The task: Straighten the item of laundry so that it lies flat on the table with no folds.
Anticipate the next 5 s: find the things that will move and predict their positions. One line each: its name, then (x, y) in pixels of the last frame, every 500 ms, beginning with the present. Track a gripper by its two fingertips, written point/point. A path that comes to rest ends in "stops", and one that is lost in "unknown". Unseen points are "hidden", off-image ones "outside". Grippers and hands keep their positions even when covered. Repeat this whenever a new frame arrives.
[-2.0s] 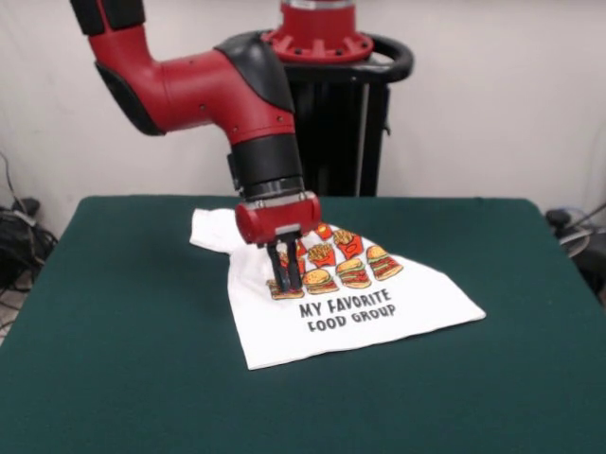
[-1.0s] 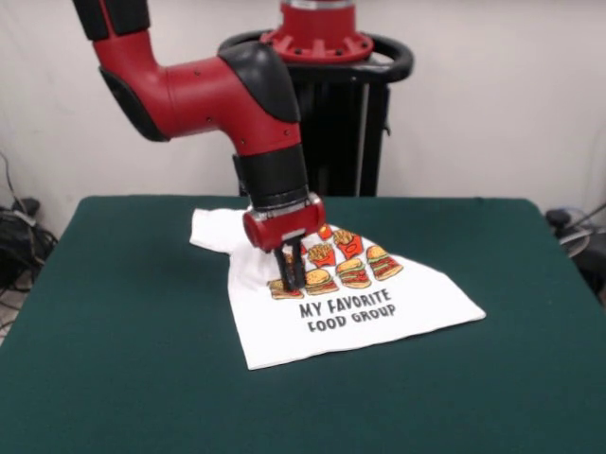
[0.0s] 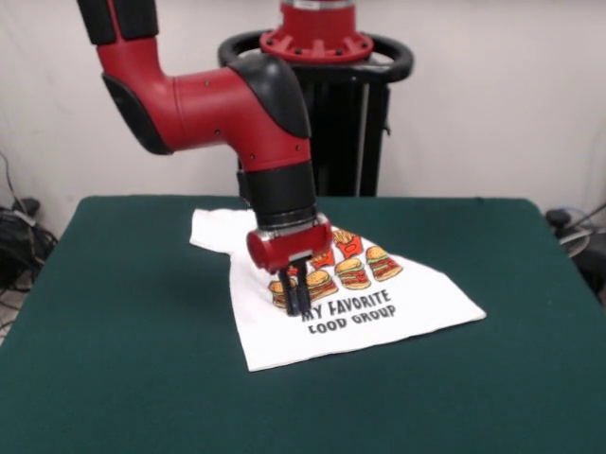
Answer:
gripper: (305, 305)/(305, 305) (310, 318)/(310, 318) (300, 344)/(300, 344) (276, 360)/(276, 360) (276, 361)/(276, 361) (276, 360)/(276, 360) (271, 344)/(271, 344) (265, 337)/(265, 337) (261, 338)/(261, 338) (268, 335)/(240, 344) (267, 336)/(239, 345)

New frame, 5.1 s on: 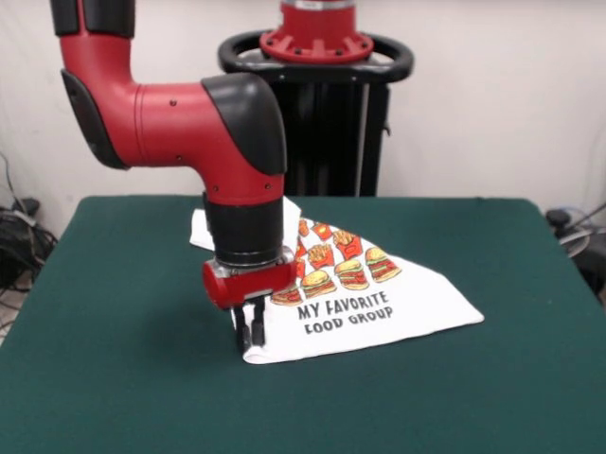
white printed T-shirt: (323, 288) (323, 288) (323, 288) (321, 294) (318, 303) (305, 314) (297, 326) stops
gripper: (258, 345)/(258, 345) (257, 348)/(257, 348) (258, 348)/(258, 348) (262, 354)/(262, 354) (259, 361)/(259, 361) (237, 371)/(237, 371) (205, 382)/(205, 382) (177, 393)/(177, 393) (182, 386)/(182, 386) (200, 343)/(200, 343) (179, 299)/(179, 299)

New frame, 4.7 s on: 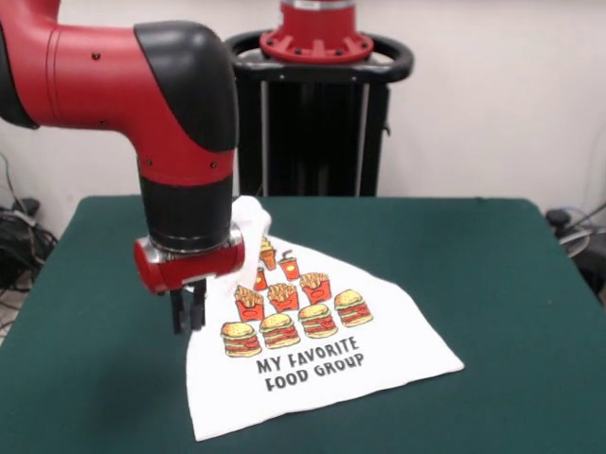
gripper: (195, 323)/(195, 323) (168, 287)/(168, 287) (191, 269)/(191, 269) (218, 273)/(218, 273) (242, 259)/(218, 274) (238, 244)/(214, 260) (230, 244)/(207, 259) (226, 255)/(203, 270) (211, 261)/(188, 276) stops

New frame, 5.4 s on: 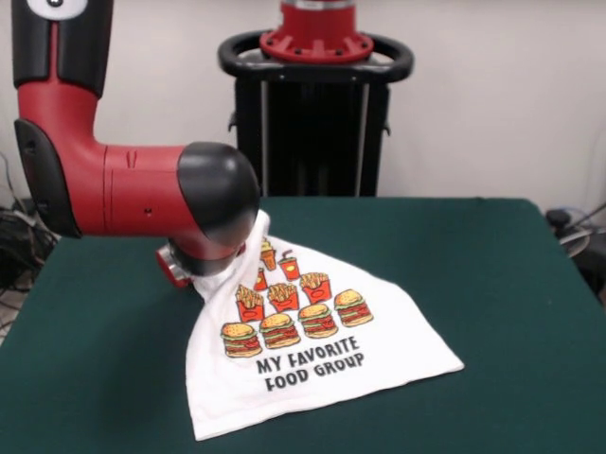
white printed T-shirt: (297, 326) (297, 326) (296, 326) (292, 325) (283, 324) (273, 325) (267, 325) stops
gripper: (200, 272)/(197, 273) (199, 273)/(199, 273) (197, 272)/(197, 272) (187, 269)/(187, 269) (159, 269)/(159, 269) (125, 278)/(125, 278) (111, 282)/(111, 282) (108, 275)/(108, 275) (117, 257)/(92, 273) (143, 250)/(118, 266) (186, 273)/(160, 290)

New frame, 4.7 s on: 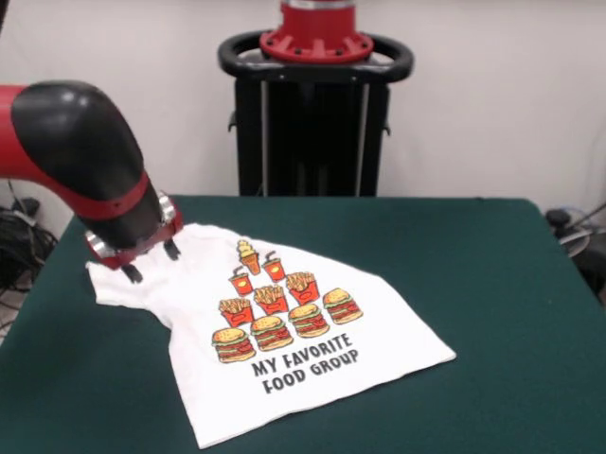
gripper: (166, 252)/(140, 269) (187, 294)/(159, 310) (241, 322)/(213, 340) (305, 312)/(280, 332) (335, 312)/(313, 332) (351, 305)/(332, 325) (335, 273)/(318, 294) (300, 241)/(284, 261) (291, 235)/(275, 254) stops

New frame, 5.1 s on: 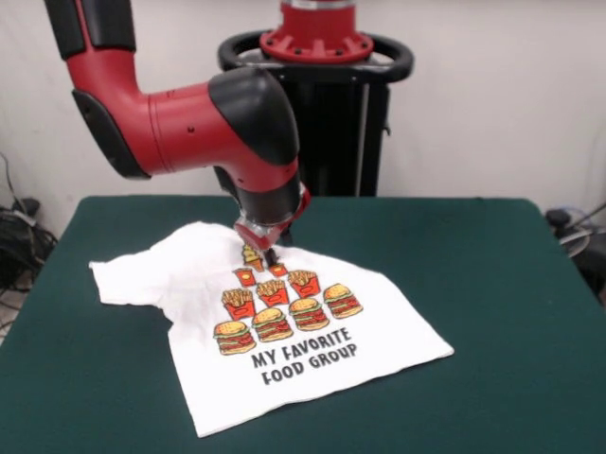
white printed T-shirt: (267, 320) (268, 320) (268, 320) (265, 305) (265, 293) (266, 290) (266, 290) (266, 290) (266, 293) (265, 306) (264, 319)
gripper: (289, 245)/(279, 257) (283, 253)/(283, 253) (282, 252)/(282, 252) (278, 231)/(278, 231) (282, 226)/(282, 226) (281, 227)/(281, 227) (281, 227)/(281, 227) (285, 223)/(281, 229) (293, 216)/(278, 235) (297, 246)/(280, 266) (289, 282)/(269, 300)

